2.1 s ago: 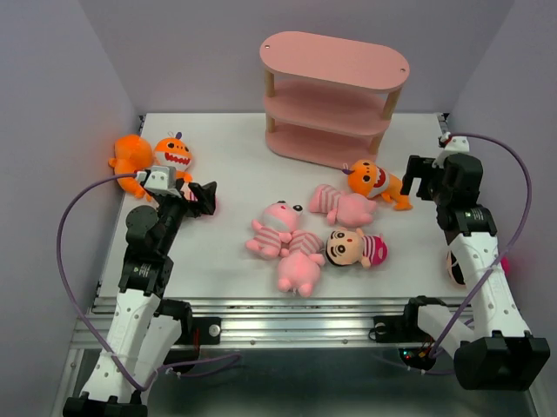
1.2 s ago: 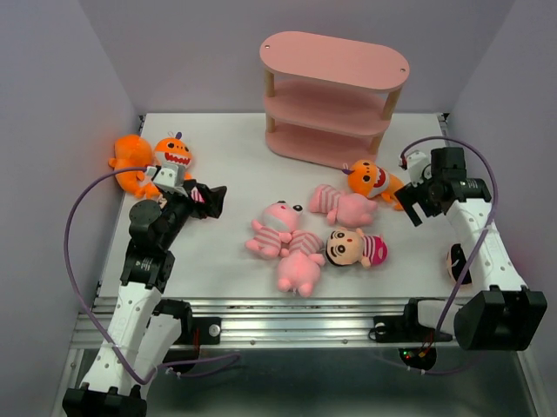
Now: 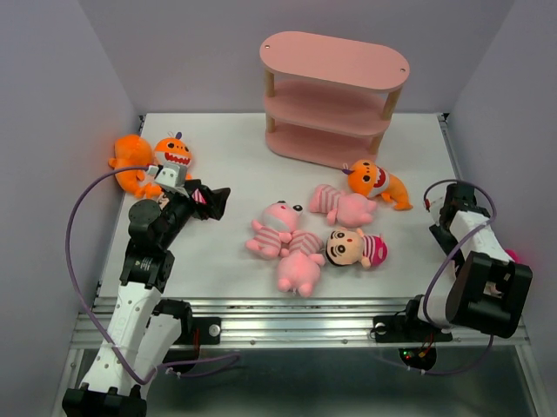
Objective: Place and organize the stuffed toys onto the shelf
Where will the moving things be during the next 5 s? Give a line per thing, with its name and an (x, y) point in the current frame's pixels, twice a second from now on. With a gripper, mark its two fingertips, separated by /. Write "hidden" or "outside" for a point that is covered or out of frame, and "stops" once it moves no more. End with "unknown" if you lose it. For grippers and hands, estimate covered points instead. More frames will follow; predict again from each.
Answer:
black-haired doll in pink stripes: (485, 262) (479, 260) (432, 181) (399, 183) (377, 187) (354, 188) (336, 198) (335, 214) (337, 214) (338, 205) (344, 184)
robot's left gripper: (201, 180)/(228, 188) (204, 180)/(231, 189) (247, 187)/(268, 199) (348, 190)/(372, 208) (367, 189)/(389, 204) (355, 196)/(357, 197) (311, 193)/(312, 195) (317, 214)/(317, 216) (319, 211)/(320, 213) (311, 196)/(315, 205) (273, 174)/(290, 191)
robot's right gripper: (461, 260)/(473, 253) (461, 249)/(461, 249) (431, 169)/(431, 169) (407, 166)/(407, 166) (397, 177)/(397, 177) (389, 184)/(401, 183) (380, 225)/(389, 197) (364, 242)/(364, 211) (354, 241)/(351, 226) (352, 227)/(352, 222) (355, 206)/(357, 203)

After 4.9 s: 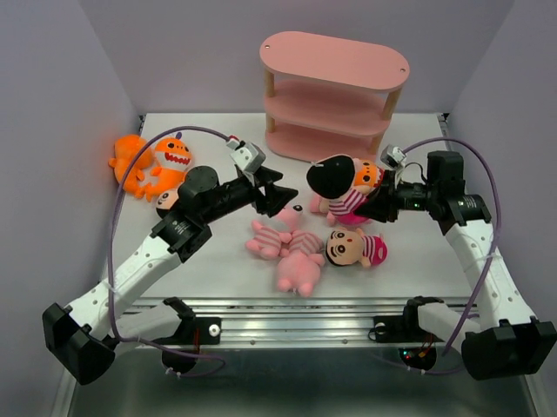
black-haired doll in pink stripes: (341, 187) (353, 167) (360, 142) (365, 122) (367, 113) (368, 109) (367, 109) (367, 109) (366, 109) (364, 107) (365, 101)
robot's left gripper: (283, 175)/(297, 191) (233, 183)/(258, 199) (224, 202)/(248, 216) (222, 205)/(247, 220) stops
robot's right gripper: (353, 210)/(354, 207) (365, 184)/(368, 182) (362, 157)/(365, 157) (363, 140)/(367, 140) (361, 130)/(364, 131) (365, 125)/(368, 126) (365, 124)/(374, 126) (368, 119)/(382, 124) (372, 121)/(376, 123) (370, 118)/(372, 119) (372, 110)/(374, 111)

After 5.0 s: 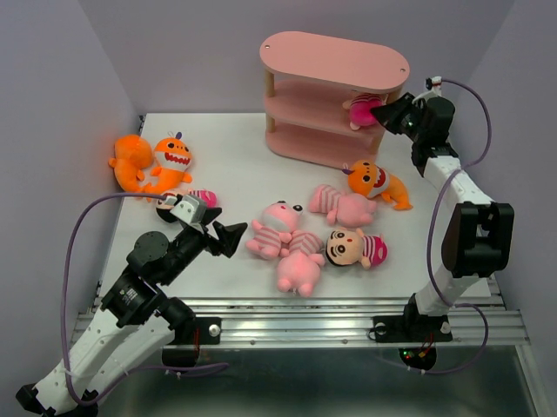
black-haired doll in pink stripes: (185, 204) (185, 204) (185, 204) (185, 204) (185, 204) (185, 204) (187, 203) (200, 202) (237, 204) (265, 205) (292, 205)
robot's left gripper: (222, 208)/(247, 223) (223, 208)/(247, 223) (223, 208)/(247, 223) (222, 208)/(246, 222) (219, 214)/(242, 209) (179, 222)/(194, 201) (169, 219)/(176, 201) (184, 208)/(184, 208) (221, 206)/(221, 206) (264, 210)/(264, 210) (277, 204)/(277, 204)
robot's right gripper: (373, 110)/(374, 111) (370, 117)/(374, 120) (369, 109)/(383, 116) (363, 132)/(381, 128) (354, 222)/(359, 204) (356, 233)/(363, 210) (356, 232)/(364, 210) (359, 242)/(364, 215) (356, 247)/(353, 215) (310, 259)/(302, 226) (311, 233)/(310, 205)

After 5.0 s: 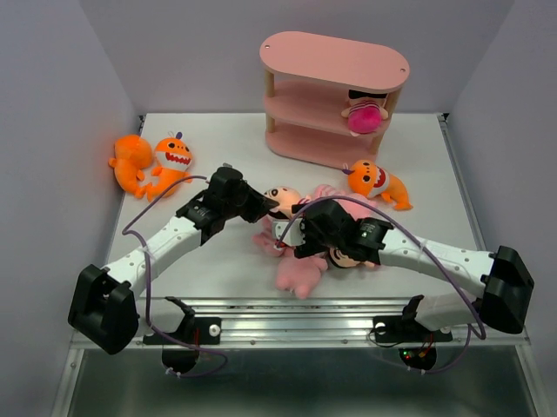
black-haired doll in pink stripes: (292, 205) (293, 200) (296, 179) (307, 132) (311, 117) (314, 106) (318, 103) (322, 100) (327, 99) (331, 99) (332, 100)
robot's left gripper: (277, 204)/(277, 204) (276, 205)/(277, 203) (222, 186)/(240, 170) (183, 188)/(214, 186) stops
robot's right gripper: (311, 233)/(310, 205) (313, 207)/(313, 205) (315, 196)/(316, 193) (317, 147)/(319, 146) (313, 132)/(316, 131) (320, 121)/(323, 120) (329, 110)/(332, 110) (327, 108)/(330, 108) (329, 109)/(335, 110) (325, 108)/(338, 110) (325, 109)/(341, 112)

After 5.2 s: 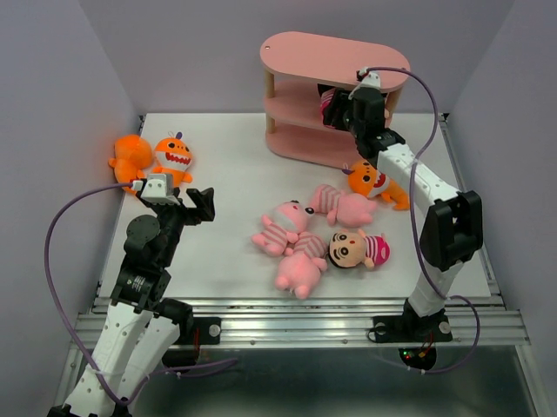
robot's left gripper: (180, 187)/(211, 188) (180, 187)/(211, 188) (180, 187)/(211, 188) (180, 187)/(211, 188) (179, 187)/(211, 188) (179, 187)/(211, 188) (179, 187)/(211, 188) (179, 187)/(211, 188) (180, 187)/(212, 188) (192, 187)/(222, 192) (268, 214)/(287, 224)
robot's right gripper: (327, 109)/(344, 112) (326, 109)/(345, 113) (328, 107)/(348, 112) (335, 110)/(348, 114) (341, 112)/(345, 113) (340, 111)/(342, 111) (342, 115)/(343, 116) (338, 115)/(345, 119) (336, 112)/(347, 118) (324, 157)/(341, 139) (385, 195)/(402, 185)

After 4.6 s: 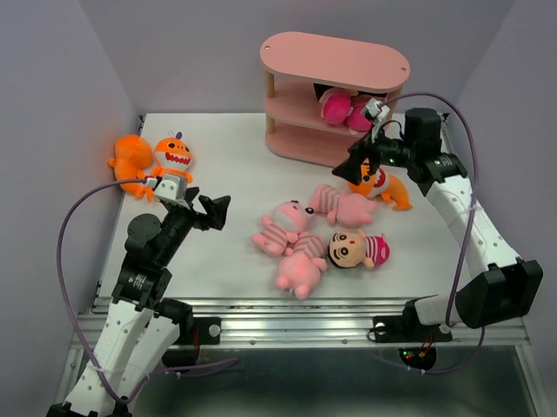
black-haired doll in pink stripes: (358, 249) (358, 249) (358, 248) (358, 250) (353, 256) (344, 257) (345, 256) (337, 246) (339, 199) (341, 183) (342, 187)
robot's left gripper: (200, 188)/(230, 196) (285, 224)/(303, 233) (344, 235)/(365, 241) (350, 243)/(350, 243) (348, 243)/(348, 243) (340, 243)/(340, 243) (340, 244)/(340, 244) (309, 213)/(332, 240) (290, 223)/(312, 229) (314, 216)/(329, 209) (335, 214)/(346, 203)
robot's right gripper: (334, 171)/(349, 152) (383, 198)/(400, 188) (381, 209)/(396, 195) (380, 215)/(394, 198) (372, 236)/(375, 208) (355, 247)/(351, 220) (342, 243)/(340, 235) (336, 236)/(336, 235) (347, 184)/(347, 184) (354, 172)/(354, 172) (353, 176)/(353, 176)

